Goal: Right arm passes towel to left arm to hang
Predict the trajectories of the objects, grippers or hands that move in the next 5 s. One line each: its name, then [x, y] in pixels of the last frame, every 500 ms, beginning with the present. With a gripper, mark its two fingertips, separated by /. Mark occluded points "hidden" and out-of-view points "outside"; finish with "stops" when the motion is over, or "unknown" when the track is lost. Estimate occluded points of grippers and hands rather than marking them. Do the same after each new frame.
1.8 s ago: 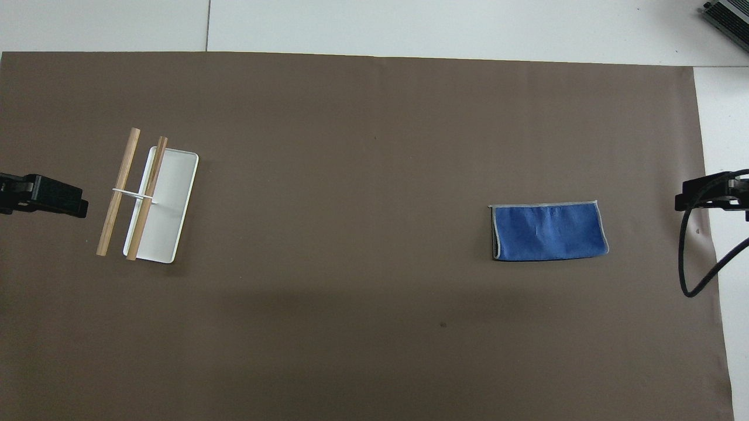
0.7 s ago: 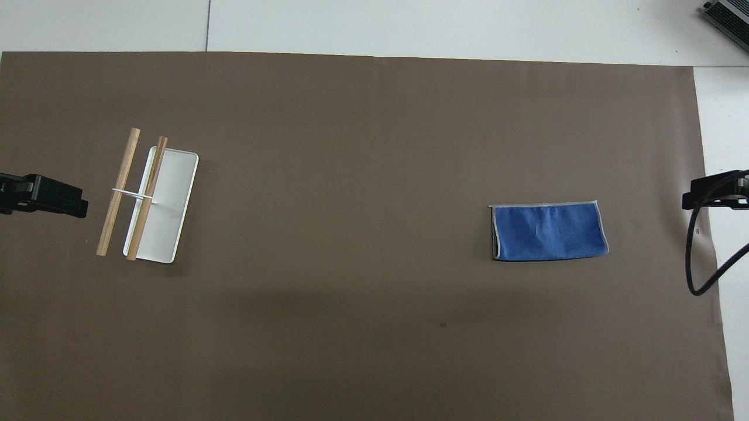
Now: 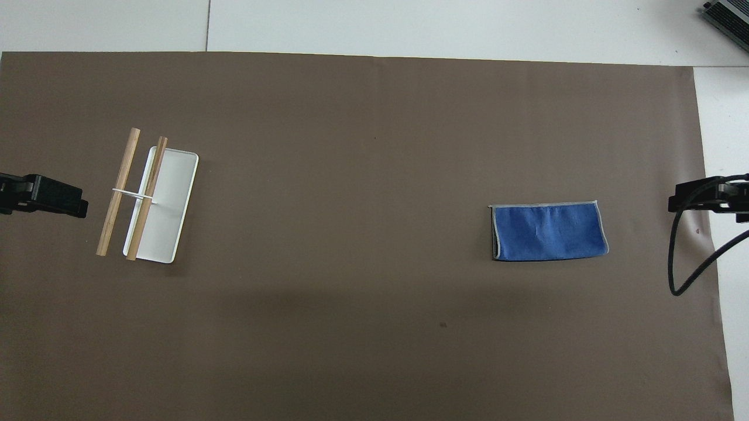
blue towel: [549, 232] [549, 232] [549, 232] [549, 232] [549, 232] [548, 232] [547, 230] [534, 217] [506, 206] [452, 200] [408, 192]
robot's left gripper: [80, 207]/[11, 204] [80, 207]/[11, 204] [80, 207]/[11, 204] [80, 207]/[11, 204] [80, 207]/[11, 204] [80, 207]/[11, 204] [81, 212]/[12, 209] [88, 213]/[19, 210] [115, 191]/[52, 200] [158, 143]/[110, 182] [230, 108]/[208, 170]
robot's right gripper: [738, 215]/[675, 205] [665, 205]/[611, 199] [601, 215]/[556, 214] [576, 226]/[535, 226] [568, 230]/[530, 230] [562, 231]/[529, 233] [546, 230]/[543, 230] [548, 215]/[546, 215] [521, 201]/[519, 201] [471, 198]/[470, 197] [420, 185]/[419, 184]

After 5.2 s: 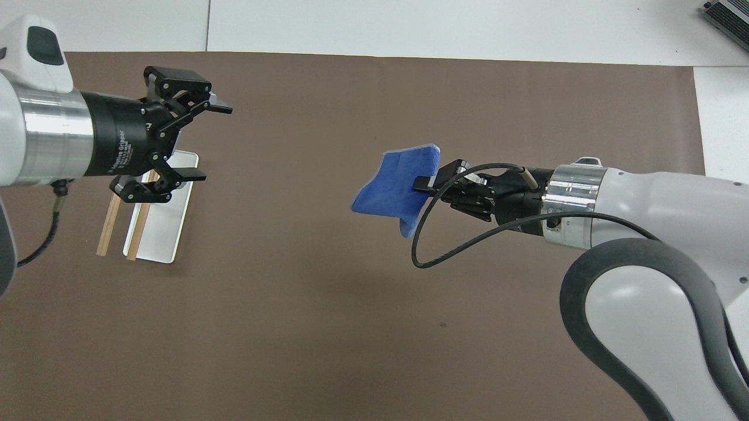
blue towel: [398, 188] [369, 183] [361, 181] [362, 181] [366, 180] [365, 180] [336, 186] [270, 167] [247, 167] [178, 163] [155, 163]
robot's left gripper: [251, 104]/[238, 169] [302, 145]/[300, 207] [318, 157]/[320, 218] [334, 153]/[339, 191] [338, 167]/[338, 168] [336, 166]/[337, 167] [318, 157]/[318, 158] [247, 141]/[248, 143] [176, 139]/[177, 141] [126, 136]/[127, 138] [83, 144]/[84, 145]
robot's right gripper: [405, 184]/[404, 182] [380, 181]/[379, 179] [379, 178]/[379, 177] [379, 178]/[379, 177] [379, 178]/[379, 177] [388, 176]/[384, 165] [438, 177]/[411, 154] [515, 176]/[472, 172] [585, 176]/[532, 179] [691, 186]/[626, 181] outside/[685, 191]

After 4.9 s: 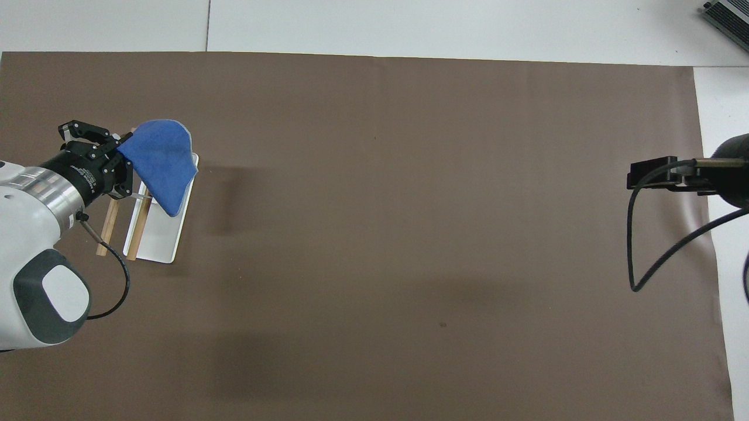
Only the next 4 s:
blue towel: [161, 161] [137, 171] [125, 187] [124, 194] [134, 193] [143, 193] stops
robot's left gripper: [91, 143]/[92, 144] [65, 164]/[66, 165] [58, 182]/[59, 183] [54, 187]/[65, 197] [35, 175]/[73, 215] [16, 162]/[46, 211] [99, 135]/[97, 190] [163, 143]/[122, 178] [154, 162]/[93, 171]
robot's right gripper: [748, 200]/[678, 189] outside/[688, 197] outside/[682, 202] outside/[681, 202] [748, 215]/[680, 202] [747, 215]/[679, 203] [746, 215]/[679, 203] [746, 216]/[678, 204] [742, 221]/[675, 209]

